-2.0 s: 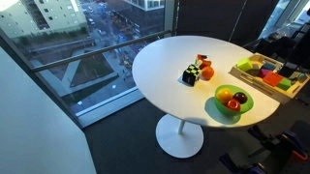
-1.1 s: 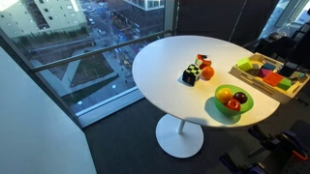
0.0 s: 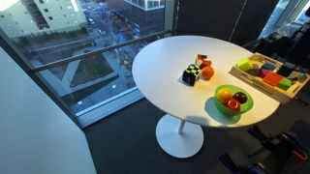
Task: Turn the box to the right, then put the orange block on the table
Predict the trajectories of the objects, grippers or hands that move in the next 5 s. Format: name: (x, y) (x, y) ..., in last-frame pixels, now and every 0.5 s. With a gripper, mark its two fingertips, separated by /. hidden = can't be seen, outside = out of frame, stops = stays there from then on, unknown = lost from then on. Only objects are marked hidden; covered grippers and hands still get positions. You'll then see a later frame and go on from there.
gripper: (295, 64)/(283, 76) (293, 60)/(278, 70) (295, 57)/(278, 66) (298, 60)/(281, 68) (292, 62)/(275, 69) (292, 63)/(275, 70) (293, 67)/(276, 73) (301, 71)/(282, 77) (302, 76)/(283, 81) (299, 82)/(281, 87) (290, 85)/(273, 90)

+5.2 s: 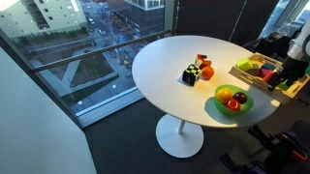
orange block: (272, 79) (272, 79) (272, 79) (272, 79) (272, 79) (271, 80) (269, 80) (266, 81) (264, 81) (262, 82) (261, 82)
gripper: (287, 86)/(270, 91) (285, 86)/(268, 91) (283, 87)/(267, 92) (279, 89)/(263, 92) (276, 90)/(260, 93) (273, 90)/(258, 93) (269, 90)/(255, 94) (266, 92)/(253, 96) (263, 93)/(250, 98) (259, 94)/(247, 100) (255, 94)/(243, 101)

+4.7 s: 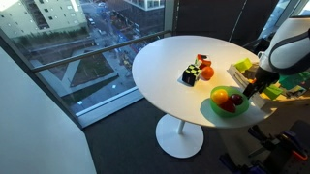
wooden box: (268, 83) (268, 84) (267, 84) (267, 85) (265, 85) (262, 86) (258, 87) (255, 86) stops
orange block: (262, 82) (260, 83) (259, 82) (256, 81) (252, 81) (248, 80) (243, 78) (239, 77) (237, 76) stops
gripper: (257, 95)/(245, 100) (254, 94)/(243, 100) (250, 91)/(238, 97) (245, 88)/(233, 93) (241, 87)/(228, 92) (236, 85)/(223, 89) (231, 81)/(217, 85) (227, 79)/(213, 82) (224, 78)/(210, 81) (227, 75)/(213, 78) (236, 69)/(221, 74)

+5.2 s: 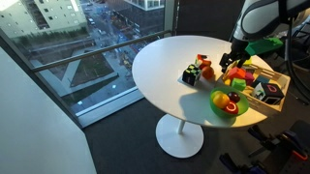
orange block: (237, 74) (237, 74) (237, 74) (237, 74) (237, 74) (237, 75) (236, 74) (235, 73) (233, 72) (229, 70) (223, 72)
gripper: (238, 68)/(224, 72) (244, 66)/(229, 71) (245, 66)/(232, 71) (243, 67)/(232, 73) (241, 66)/(232, 73) (240, 68)/(231, 75) (237, 71)/(232, 75) (235, 70)/(234, 70) (232, 66)/(231, 67) (227, 64)/(226, 65) (221, 65)/(220, 66)

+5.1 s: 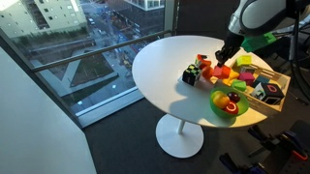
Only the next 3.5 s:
orange block: (222, 72) (216, 76) (212, 81) (209, 87) (207, 90) stops
gripper: (220, 66)/(219, 66) (215, 70)/(214, 70) (219, 70)/(211, 73) (231, 72)/(218, 77) (249, 70)/(236, 76) (269, 58)/(255, 66) (286, 43)/(271, 50) (295, 29)/(280, 36)

